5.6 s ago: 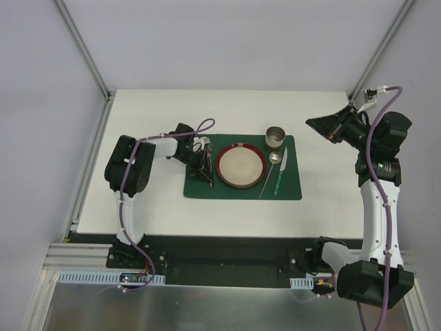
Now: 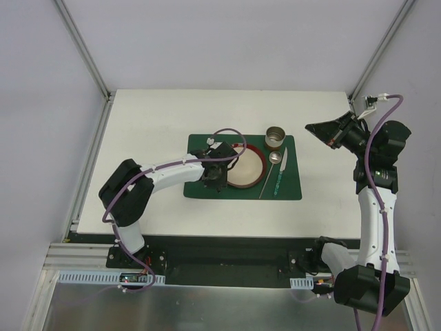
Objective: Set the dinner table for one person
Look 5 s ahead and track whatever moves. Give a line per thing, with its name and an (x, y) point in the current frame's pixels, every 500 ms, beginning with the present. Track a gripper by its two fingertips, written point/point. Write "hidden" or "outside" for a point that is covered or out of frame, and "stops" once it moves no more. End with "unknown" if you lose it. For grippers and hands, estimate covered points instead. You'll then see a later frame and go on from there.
robot's left gripper: (215, 186)/(222, 186) (215, 189)/(221, 189) (214, 190)/(219, 190) (214, 190)/(217, 190) (214, 190)/(215, 190) (211, 192)/(211, 192) (204, 193)/(205, 193) (204, 191)/(209, 191) (212, 187)/(217, 187) stops

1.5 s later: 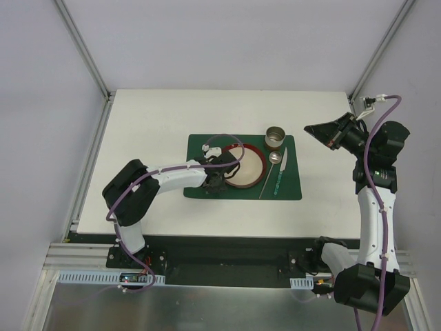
robot's left gripper: (214, 190)/(218, 190) (214, 190)/(215, 190) (211, 192)/(212, 192) (204, 193)/(205, 193) (203, 192)/(208, 191) (212, 187)/(217, 186) (214, 187)/(219, 187) (213, 187)/(219, 187) (213, 187)/(218, 187) (211, 187)/(215, 187) (212, 187)/(213, 187)

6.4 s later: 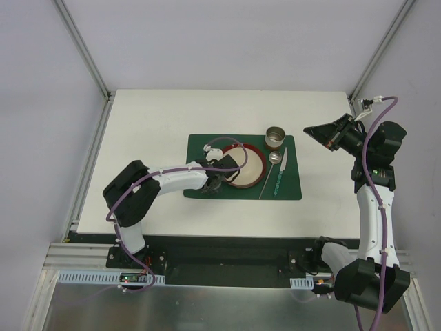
robot's left gripper: (203, 190)/(205, 190) (204, 189)/(205, 190) (205, 188)/(207, 189) (207, 188)/(208, 188) (208, 188)/(209, 188) (208, 188)/(209, 188) (208, 186)/(208, 186) (208, 186)/(209, 186) (208, 186)/(209, 187) (208, 186)/(209, 187) (205, 153)/(211, 153)

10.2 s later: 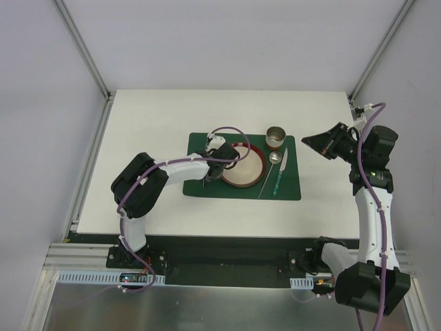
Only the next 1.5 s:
robot's left gripper: (205, 172)/(206, 172) (206, 172)/(207, 172) (203, 171)/(208, 172) (196, 162)/(203, 163)

